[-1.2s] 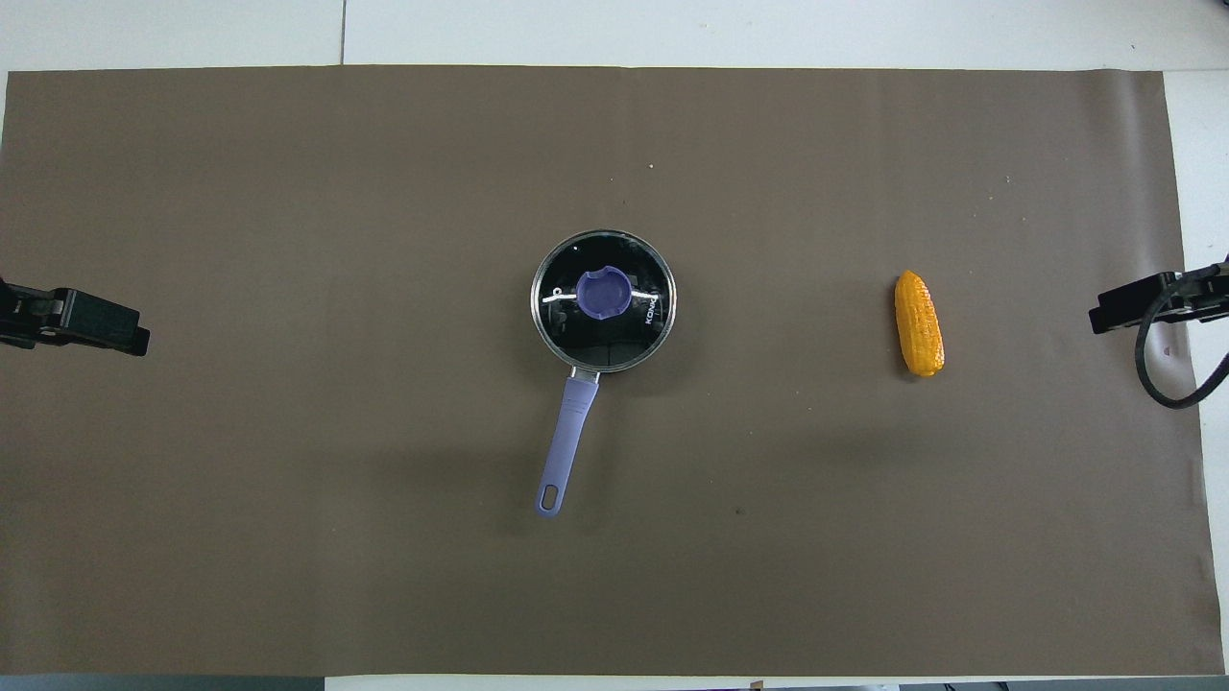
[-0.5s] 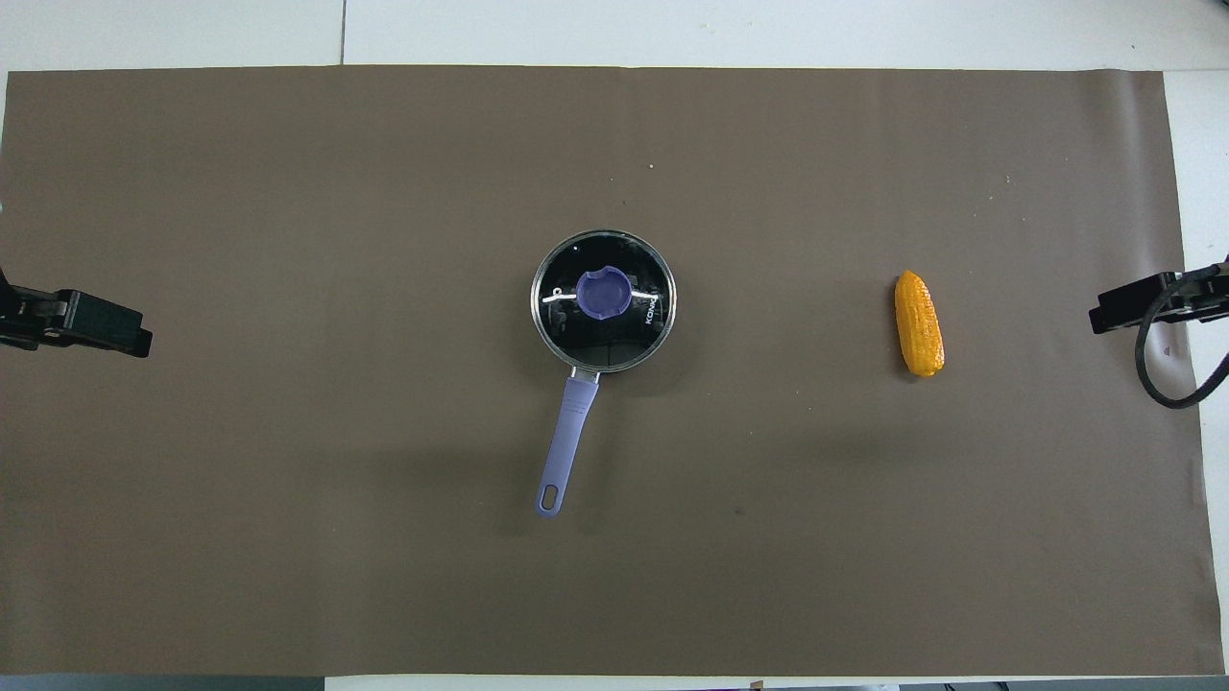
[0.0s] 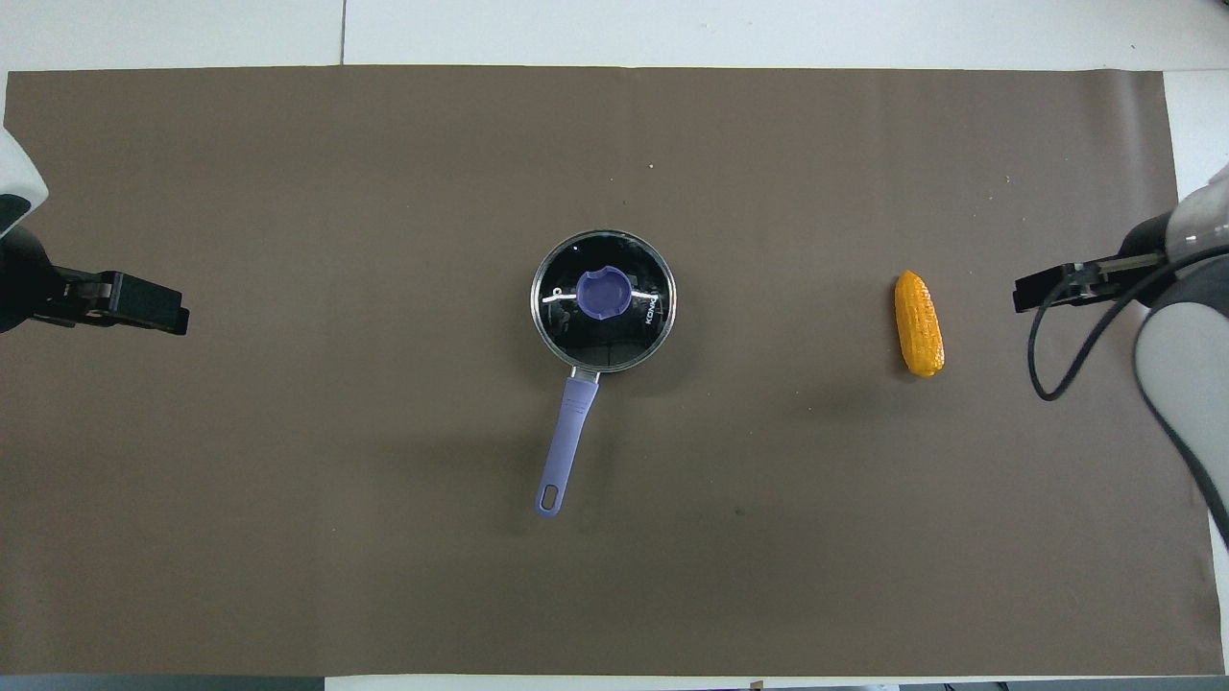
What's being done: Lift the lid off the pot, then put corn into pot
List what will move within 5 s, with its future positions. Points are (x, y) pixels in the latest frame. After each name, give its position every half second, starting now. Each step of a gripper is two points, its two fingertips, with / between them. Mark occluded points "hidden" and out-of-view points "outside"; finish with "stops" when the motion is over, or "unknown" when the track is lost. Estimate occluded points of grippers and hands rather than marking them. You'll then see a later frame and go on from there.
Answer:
glass lid with purple knob: (603, 299) (603, 299) (603, 299) (603, 299) (603, 299) (603, 299) (603, 299) (602, 299) (599, 297) (523, 283) (243, 236)
yellow corn cob: (918, 322) (918, 322) (918, 322) (916, 319) (906, 307) (895, 295) (890, 291) (882, 286) (873, 282) (860, 276) hidden
robot's left gripper: (163, 325)/(58, 318) (372, 281)/(275, 288) (598, 263)/(518, 279) (625, 258)/(547, 273) (629, 270)/(554, 282) (638, 276)/(563, 287) (642, 283)/(569, 293) (631, 288)/(579, 295) (621, 275)/(567, 284) (521, 254)/(460, 266) (272, 216)/(211, 222)
robot's right gripper: (1104, 291)/(1016, 302) (972, 323)/(902, 333) (950, 338)/(888, 346) (928, 338)/(899, 342) (921, 320)/(890, 325) (910, 318)/(878, 323) (908, 315)/(876, 319) (902, 310)/(870, 315) (885, 301)/(852, 305) (776, 287)/(741, 286) (614, 308)/(582, 307)

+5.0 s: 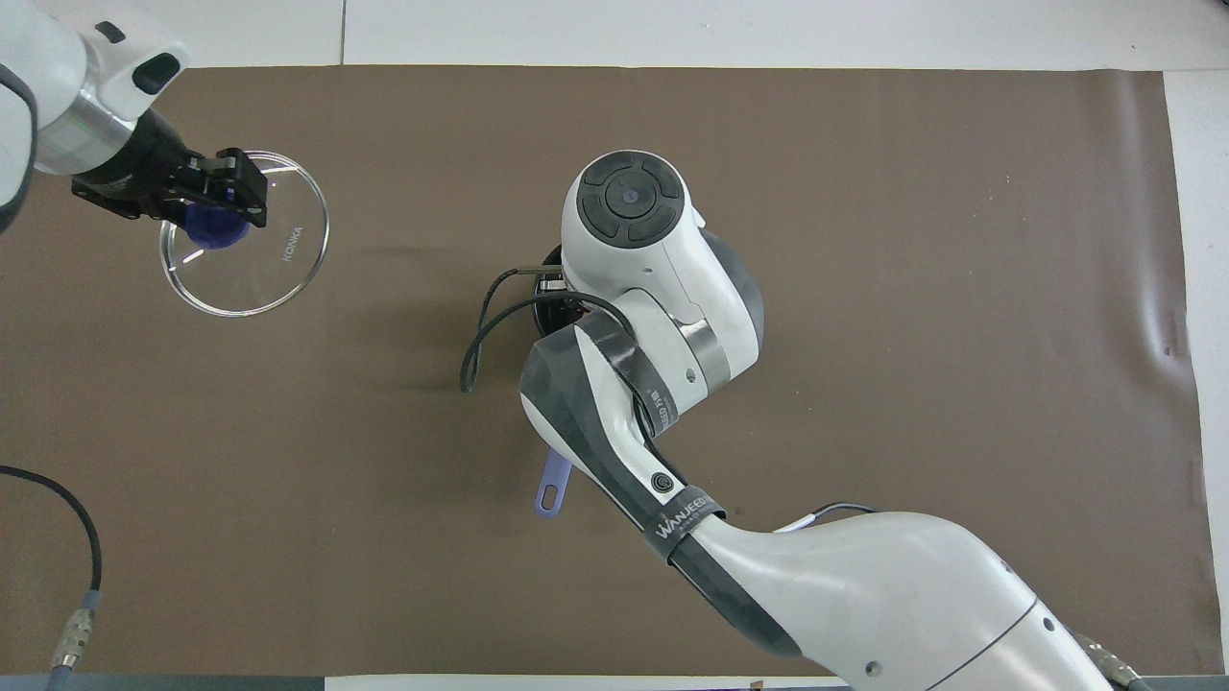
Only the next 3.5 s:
glass lid with purple knob: (244, 232) (233, 270) (223, 305) (235, 305) stops
robot's left gripper: (292, 216)/(230, 223) (189, 261)/(135, 262) (230, 298)/(182, 295) (247, 300)/(201, 295) (252, 297)/(186, 289) (197, 263)/(115, 265) (146, 326)/(48, 329) (174, 332)/(74, 335)
robot's right gripper: (616, 309)/(584, 308) (619, 313)/(588, 312) (704, 277)/(627, 274) (1024, 249)/(921, 248) (1122, 306)/(1017, 309) (1160, 311)/(1055, 310) (1164, 311)/(1059, 309) (1209, 312)/(1106, 312)

